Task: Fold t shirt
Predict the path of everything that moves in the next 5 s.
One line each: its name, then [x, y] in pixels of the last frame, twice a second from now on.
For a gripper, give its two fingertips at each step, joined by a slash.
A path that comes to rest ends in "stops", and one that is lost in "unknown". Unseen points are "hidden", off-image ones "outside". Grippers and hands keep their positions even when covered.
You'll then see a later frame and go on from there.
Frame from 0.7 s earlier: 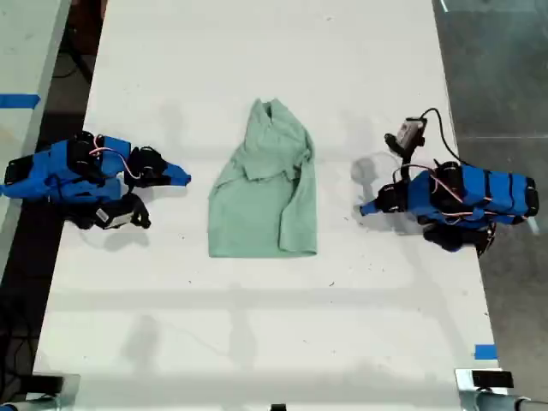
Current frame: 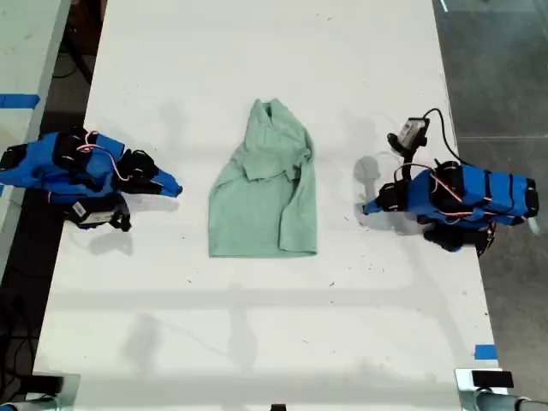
robot's left gripper: [180, 196]/[180, 196] [192, 205]/[201, 205] [204, 212]/[215, 214] [211, 213]/[212, 213] [219, 213]/[222, 213] [211, 218]/[220, 219] [219, 215]/[219, 215] [256, 204]/[256, 204] [278, 215]/[284, 216] [261, 186]/[262, 186] [178, 162]/[178, 162]

